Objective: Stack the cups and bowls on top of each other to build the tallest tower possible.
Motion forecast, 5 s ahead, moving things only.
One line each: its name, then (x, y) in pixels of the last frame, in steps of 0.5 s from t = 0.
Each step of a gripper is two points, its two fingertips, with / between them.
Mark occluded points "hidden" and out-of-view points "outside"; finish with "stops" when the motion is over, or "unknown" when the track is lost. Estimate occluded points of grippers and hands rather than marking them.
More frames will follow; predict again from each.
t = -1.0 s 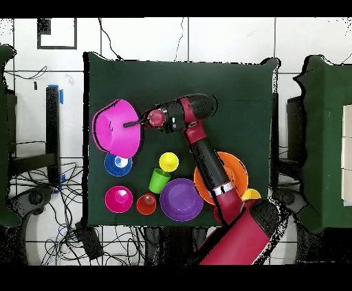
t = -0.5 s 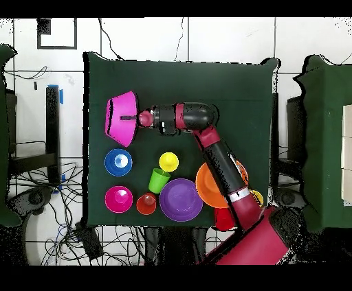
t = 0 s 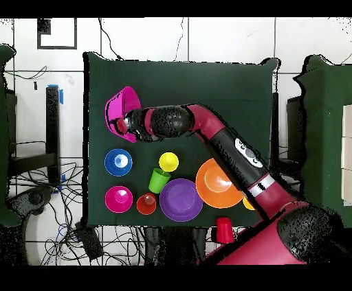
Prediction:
large pink bowl: (124, 114) (137, 112) (150, 113) (152, 113) (149, 113) (137, 115) (118, 120) (106, 127) (92, 142) (88, 143) (89, 137)
red cup: (224, 230) hidden hidden hidden (255, 237) (252, 235) hidden hidden hidden hidden hidden
small blue bowl: (118, 162) (118, 162) (118, 162) (118, 162) (118, 162) (118, 162) (118, 162) (118, 165) (117, 171) stops
gripper: (114, 121)/(114, 121) (122, 116)/(122, 116) (135, 116)/(135, 116) (135, 116)/(135, 116) (133, 115)/(133, 115) (123, 118)/(123, 118) (105, 125)/(105, 125) (95, 135)/(95, 135) (87, 145)/(87, 145) (86, 142)/(86, 142) (88, 134)/(88, 134)

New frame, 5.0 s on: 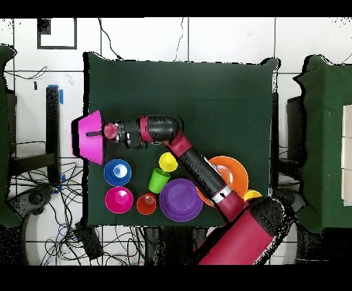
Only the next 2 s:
large pink bowl: (89, 137) (86, 131) (84, 137) (83, 141) (81, 143)
bright yellow cup: (169, 162) (167, 163) (162, 165) (160, 165) (158, 165)
gripper: (88, 134)/(88, 134) (86, 132)/(86, 132) (84, 137)/(84, 137) (84, 141)/(84, 141) (84, 144)/(84, 144)

